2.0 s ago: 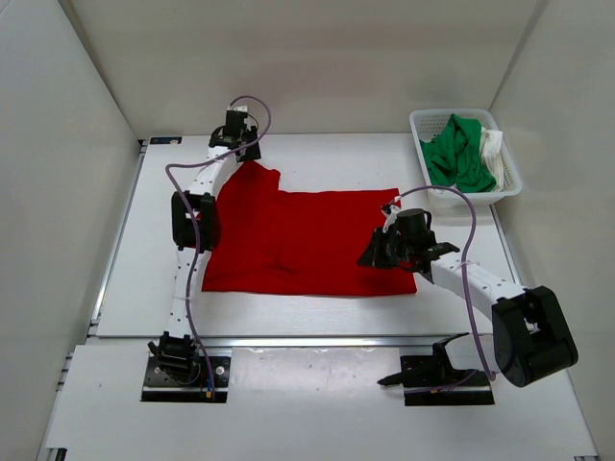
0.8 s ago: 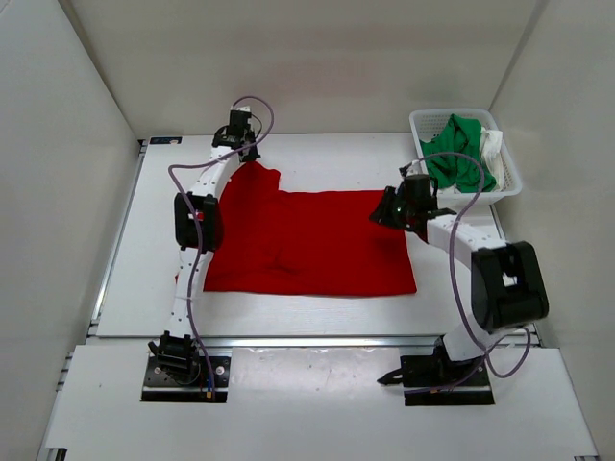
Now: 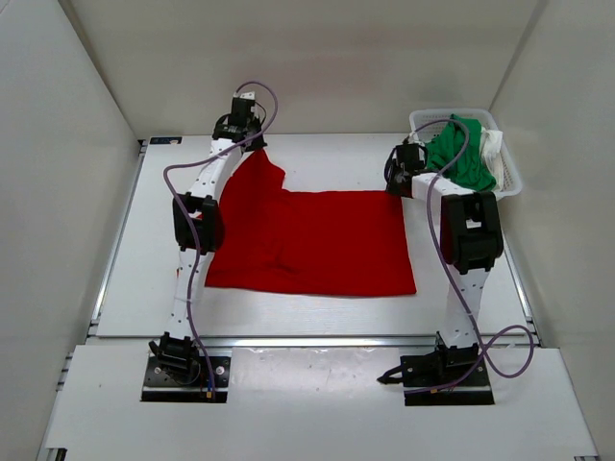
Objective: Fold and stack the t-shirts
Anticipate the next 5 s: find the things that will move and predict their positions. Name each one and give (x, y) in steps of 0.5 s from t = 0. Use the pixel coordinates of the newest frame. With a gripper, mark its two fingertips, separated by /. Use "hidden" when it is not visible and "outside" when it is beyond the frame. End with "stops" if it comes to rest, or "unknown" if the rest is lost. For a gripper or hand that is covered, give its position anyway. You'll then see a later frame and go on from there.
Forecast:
red t-shirt: (299, 237) (299, 237) (299, 237) (293, 241) (295, 251) (298, 256) stops
robot's left gripper: (260, 146)/(260, 146) (258, 145)/(258, 145) (258, 145)/(258, 145) (230, 161)/(230, 161) (214, 199)/(214, 199) (211, 227)/(211, 227) (206, 250)/(209, 250) (206, 239)/(214, 237) (227, 225)/(230, 223) (213, 226)/(216, 224) (212, 222)/(214, 219)
robot's right gripper: (393, 190)/(401, 192) (394, 187)/(402, 188) (395, 190)/(397, 191) (400, 207)/(403, 207) (405, 224)/(407, 224) (408, 229)/(411, 229) (407, 240)/(409, 241) (407, 236)/(414, 238) (322, 228)/(324, 228) (250, 238)/(258, 233) (241, 247)/(250, 241)

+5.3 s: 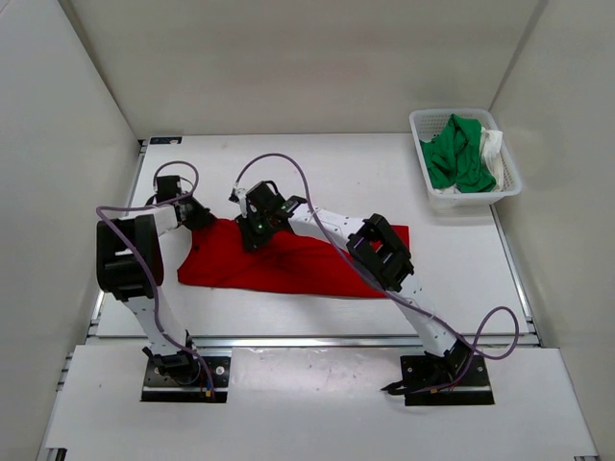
red t-shirt: (298, 257) (298, 257) (298, 257) (298, 257) (293, 258) (288, 259) (314, 224) (326, 208) (326, 208) (318, 215) (301, 225)
robot's left gripper: (211, 219)/(213, 217) (210, 218)/(211, 216) (207, 214)/(209, 212) (220, 235)/(222, 233) (223, 259)/(224, 257) (230, 217)/(233, 214) (248, 226)/(253, 224) (295, 280)/(309, 277) (346, 281)/(349, 280) (297, 292)/(297, 292) (261, 305)/(274, 301)
robot's right gripper: (245, 252)/(248, 249) (261, 265)/(263, 263) (273, 268)/(275, 266) (267, 216)/(272, 214) (250, 218)/(262, 212) (242, 237)/(244, 236) (291, 159)/(299, 163) (311, 152)/(332, 156) (341, 121)/(368, 122) (374, 220)/(396, 222) (353, 290)/(369, 293)

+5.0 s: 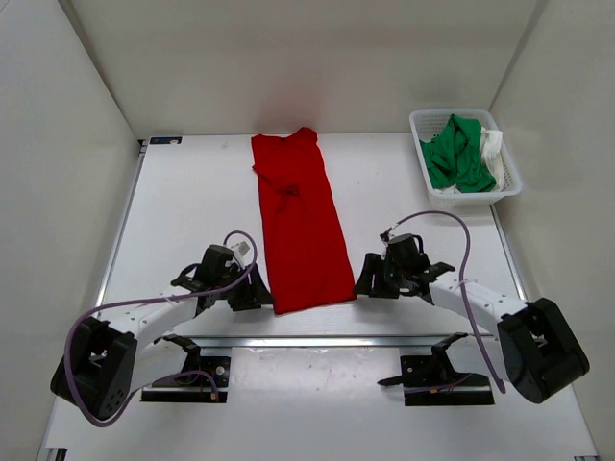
red t-shirt: (300, 226) (300, 226) (304, 237) (305, 216) (306, 205) stops
robot's left gripper: (261, 305)/(274, 301) (276, 310)/(282, 308) (266, 322)/(266, 322) (272, 266)/(272, 266) (270, 210)/(270, 210) (264, 208)/(268, 206) (295, 229)/(297, 228) (287, 249)/(288, 248) (278, 247)/(281, 246) (264, 258)/(276, 252) (268, 260)/(275, 255)
robot's right gripper: (353, 290)/(369, 293) (351, 292)/(354, 293) (348, 316)/(350, 316) (348, 245)/(350, 246) (344, 200)/(346, 201) (340, 192)/(349, 194) (324, 203)/(326, 203) (308, 218)/(309, 218) (308, 160)/(310, 161) (348, 228)/(359, 230) (348, 245)/(356, 249)

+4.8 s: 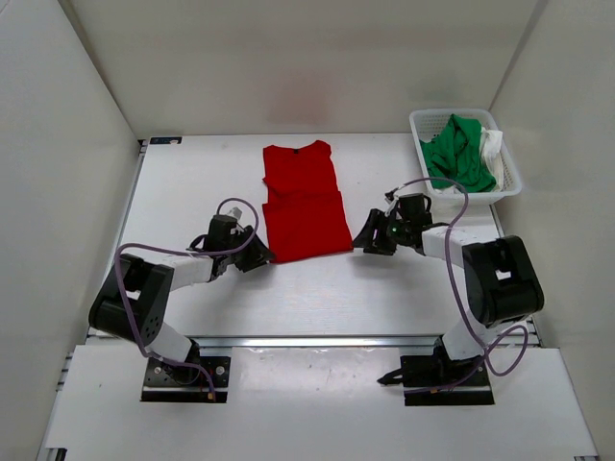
red t-shirt: (306, 203) (306, 203) (305, 211) (307, 220) (310, 219) (313, 206) (314, 201) (297, 189) (224, 169) (147, 165) (147, 166)
robot's left gripper: (266, 261)/(274, 256) (272, 259)/(275, 258) (273, 260)/(273, 260) (259, 293)/(259, 293) (275, 200)/(275, 200) (271, 184)/(273, 183) (254, 198)/(270, 187) (291, 208)/(291, 207) (189, 151)/(190, 150) (183, 199)/(186, 189) (285, 165)/(286, 165)
robot's right gripper: (352, 244)/(363, 249) (347, 245)/(351, 247) (346, 252)/(347, 253) (346, 305)/(348, 305) (352, 194)/(354, 194) (340, 158)/(345, 160) (353, 140)/(365, 144) (352, 153)/(366, 153) (335, 219)/(346, 220) (325, 219)/(334, 219) (375, 160)/(377, 161)

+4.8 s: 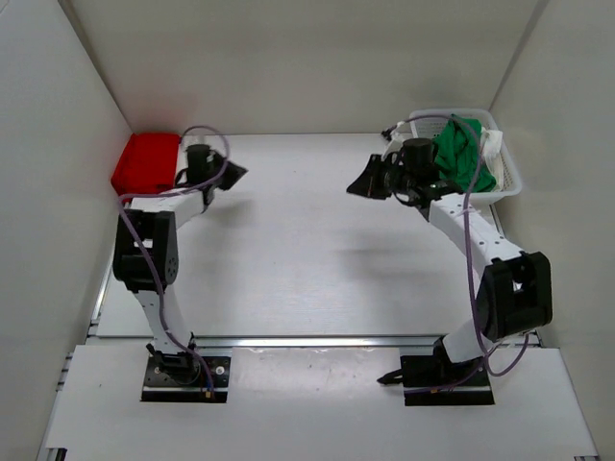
green t-shirt: (457, 157) (457, 157) (457, 157) (450, 142) (392, 117) (303, 245) (301, 263) (301, 263) (304, 257) (308, 237) (309, 231)
robot's left gripper: (244, 172)/(245, 171) (328, 219)/(328, 219) (314, 238)/(314, 238) (306, 241)/(321, 239) (282, 233)/(290, 228) (240, 222)/(248, 214) (235, 268)/(248, 261) (224, 281)/(241, 272) (247, 278)/(247, 278) (248, 209)/(248, 209) (222, 224)/(230, 216)
robot's right gripper: (348, 189)/(350, 189) (448, 138)/(460, 144) (444, 153)/(451, 156) (457, 114)/(460, 116) (417, 53)/(421, 51) (362, 180)/(367, 183) (341, 206)/(344, 206) (281, 229)/(295, 222) (287, 221)/(289, 220) (366, 192)/(369, 192) (380, 274)/(383, 275)

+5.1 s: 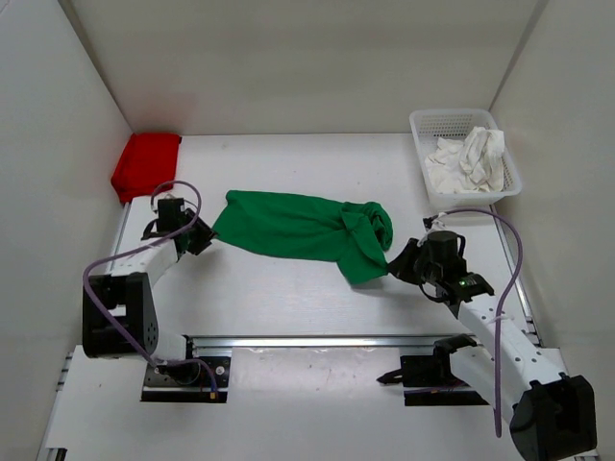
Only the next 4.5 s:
green t-shirt: (309, 230) (309, 230) (306, 214) (302, 196) (302, 186) (307, 168) (308, 163) (308, 183) (305, 221) (304, 215)
robot's left gripper: (209, 241)/(216, 234) (207, 239)/(212, 233) (213, 231)/(213, 231) (212, 149)/(212, 149) (166, 82)/(166, 82) (210, 123)/(210, 123) (154, 53)/(154, 53) (196, 228)/(196, 228) (199, 249)/(199, 249) (205, 246)/(205, 246)
robot's right gripper: (386, 267)/(389, 268) (381, 268)/(383, 268) (378, 269)/(380, 269) (391, 193)/(394, 193) (437, 81)/(441, 81) (395, 95)/(397, 96) (469, 35)/(473, 35) (399, 253)/(402, 253) (396, 274)/(398, 275) (395, 226)/(397, 227)

